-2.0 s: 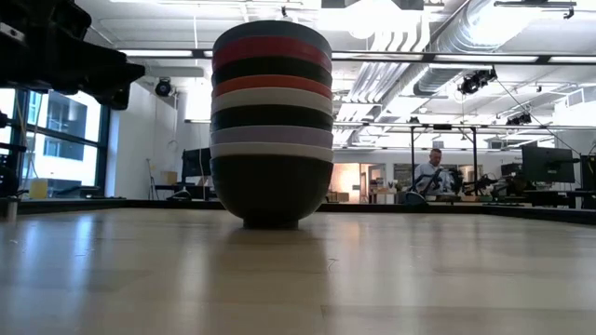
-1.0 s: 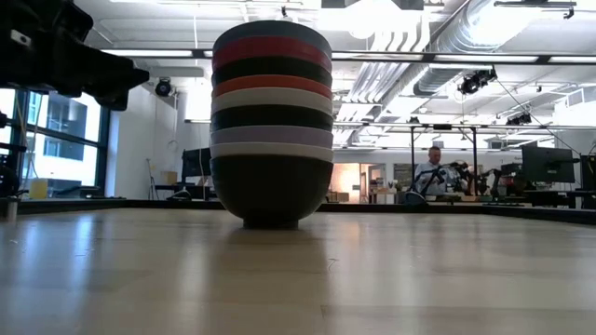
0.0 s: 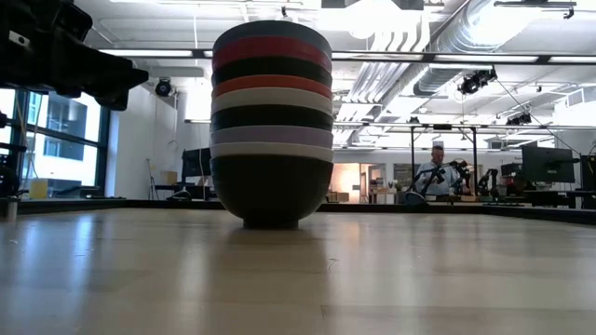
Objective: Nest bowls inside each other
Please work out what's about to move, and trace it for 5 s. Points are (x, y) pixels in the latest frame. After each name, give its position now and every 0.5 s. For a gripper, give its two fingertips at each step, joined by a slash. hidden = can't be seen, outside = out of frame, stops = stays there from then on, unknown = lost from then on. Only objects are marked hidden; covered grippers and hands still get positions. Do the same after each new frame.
robot's right gripper: outside outside outside (456, 43)/(463, 48) (437, 35)/(436, 45) (438, 42)/(430, 51) (442, 46)/(437, 53) (456, 44)/(451, 51) (468, 31)/(462, 38) (469, 47)/(461, 55) (468, 74)/(460, 82)

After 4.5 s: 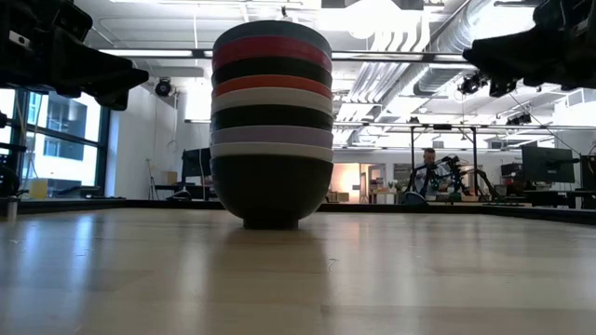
robot's right gripper: (469, 47)/(461, 55) (468, 74)/(460, 82) (481, 77)/(469, 86) (482, 76)/(469, 85) (485, 73)/(472, 82) stops

